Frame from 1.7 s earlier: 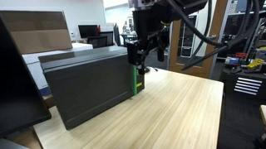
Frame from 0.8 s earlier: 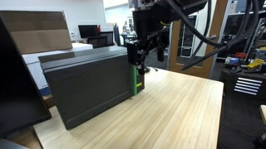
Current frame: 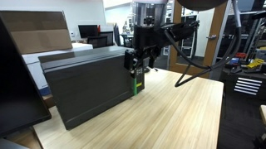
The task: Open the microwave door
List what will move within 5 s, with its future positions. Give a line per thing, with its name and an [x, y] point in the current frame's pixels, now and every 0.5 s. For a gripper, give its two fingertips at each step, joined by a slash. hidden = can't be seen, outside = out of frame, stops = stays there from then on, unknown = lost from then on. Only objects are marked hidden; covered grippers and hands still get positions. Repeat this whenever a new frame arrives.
black robot gripper: [133, 77]/[150, 67] [135, 75]/[149, 66] [136, 78]/[148, 69] [136, 81]/[147, 72] [134, 78]/[145, 70] [133, 70]/[143, 63] [126, 67]/[138, 60] [128, 69]/[139, 63] [129, 73]/[139, 68] [129, 77]/[138, 72] [127, 76]/[136, 72]

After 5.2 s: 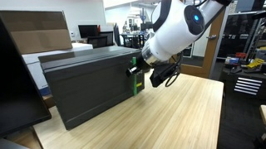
black microwave door with green handle: [91, 88] [91, 88] [91, 89] [94, 90] [96, 91] stops
black robot gripper: [128, 75]/[136, 72] [130, 73]/[133, 72] [130, 74]/[133, 72] [136, 78]/[139, 77] [141, 83]/[144, 81] [144, 91]/[148, 89] [144, 98]/[150, 94] [142, 102]/[152, 93] [137, 102]/[152, 89] [128, 78]/[146, 67] [126, 62]/[145, 54]

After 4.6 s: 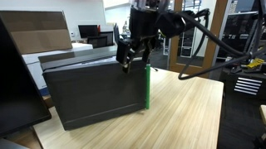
black microwave door with green handle: [97, 92] [97, 92] [97, 93] [99, 102] [101, 110] [95, 116] [75, 117] [65, 118] stops
black robot gripper: [126, 73]/[145, 62] [126, 59]/[145, 51] [126, 49]/[144, 44] [126, 64]/[138, 61] [125, 80]/[132, 78] [125, 88]/[128, 87] [128, 80]/[131, 79] [131, 82]/[134, 80] [137, 89]/[140, 87] [138, 83]/[140, 82] [136, 78]/[139, 77]

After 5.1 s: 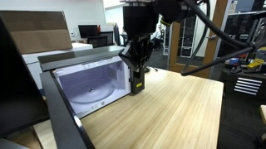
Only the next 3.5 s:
black robot gripper: [136, 77]/[139, 76] [136, 80]/[142, 76] [135, 82]/[144, 76] [132, 83]/[146, 74] [127, 79]/[144, 69] [121, 73]/[142, 62] [113, 63]/[137, 55] [113, 63]/[137, 55]

